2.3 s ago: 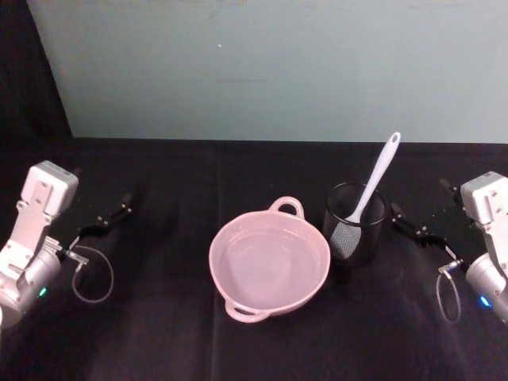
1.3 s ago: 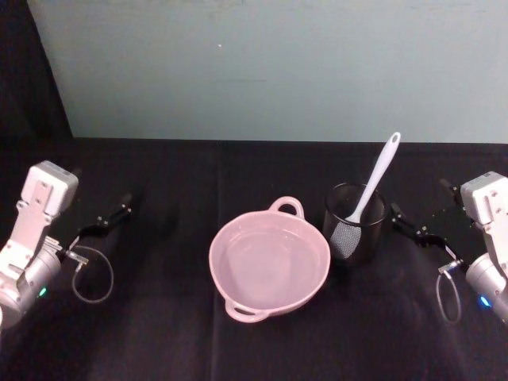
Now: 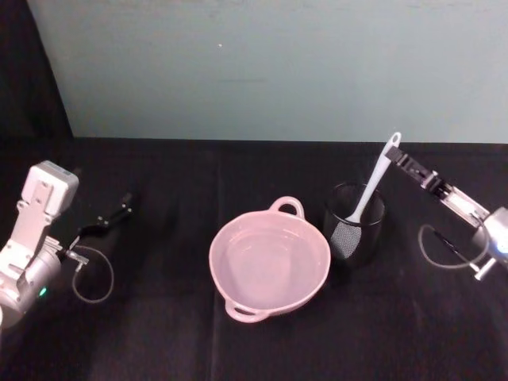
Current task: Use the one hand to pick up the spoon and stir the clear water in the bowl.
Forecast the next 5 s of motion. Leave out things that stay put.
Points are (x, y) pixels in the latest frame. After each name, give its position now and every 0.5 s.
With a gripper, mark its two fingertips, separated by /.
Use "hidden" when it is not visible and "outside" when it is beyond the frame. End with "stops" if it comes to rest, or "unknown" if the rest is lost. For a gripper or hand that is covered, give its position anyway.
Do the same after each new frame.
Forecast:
white silicone spatula: (366, 198) (366, 198) (366, 198) (367, 198) (369, 167) (371, 140) (373, 135) (368, 125) (296, 145) (267, 199) (259, 203)
robot's right gripper: (388, 154)/(403, 165) (368, 150)/(383, 157) (370, 148)/(381, 152) (378, 153)/(382, 153) (373, 127)/(377, 125) (369, 91)/(374, 87) (369, 92)/(374, 88) (366, 81)/(371, 77) (291, 103)/(296, 98) (259, 167)/(263, 162) (244, 170)/(249, 166)

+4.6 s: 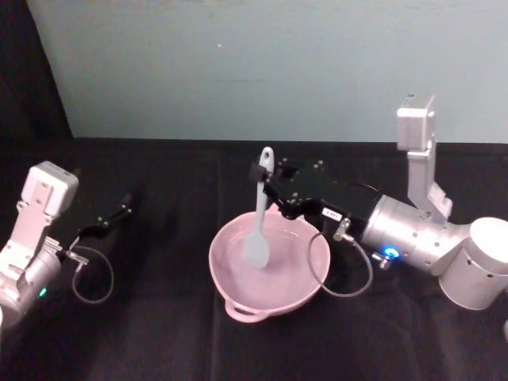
white silicone spatula: (261, 210) (259, 201) (287, 200) (251, 219) (266, 198) (291, 198) (273, 200) (267, 198) (281, 205) (251, 213) (269, 196)
robot's right gripper: (254, 172)/(258, 167) (250, 165)/(254, 160) (277, 166)/(282, 161) (243, 182)/(247, 178) (262, 159)/(267, 156) (281, 164)/(286, 160) (240, 177)/(245, 172) (264, 159)/(269, 156) (281, 165)/(286, 161) (234, 181)/(239, 176) (262, 158)/(267, 155)

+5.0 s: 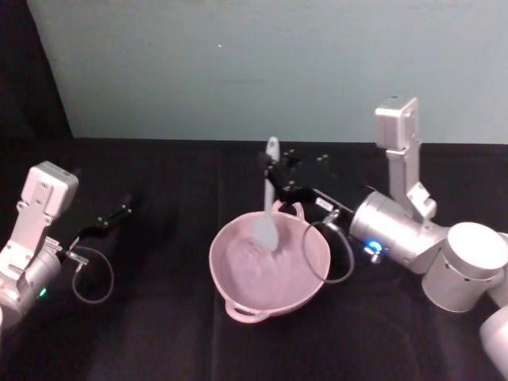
white silicone spatula: (269, 196) (281, 203) (263, 204) (269, 201) (277, 205) (253, 213) (275, 197) (274, 209) (248, 210) (281, 193) (275, 207)
robot's right gripper: (262, 158)/(267, 155) (271, 168)/(276, 164) (235, 179)/(240, 174) (269, 157)/(274, 153) (280, 168)/(285, 163) (232, 181)/(237, 177) (270, 160)/(275, 156) (272, 173)/(277, 168) (233, 174)/(238, 170) (277, 152)/(282, 148) (274, 168)/(279, 164)

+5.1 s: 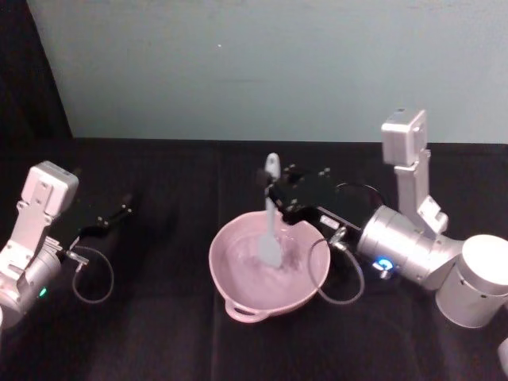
white silicone spatula: (271, 212) (254, 197) (332, 140) (375, 149) (360, 182) (359, 194) (365, 196) (371, 198) stops
robot's right gripper: (262, 176)/(267, 171) (245, 160)/(250, 155) (357, 76)/(362, 73) (380, 105)/(385, 103) (369, 138)/(373, 137) (366, 151)/(370, 150) (360, 162)/(376, 159) (364, 177)/(394, 172) (396, 190)/(436, 175) (406, 189)/(450, 161) (403, 207)/(446, 186)

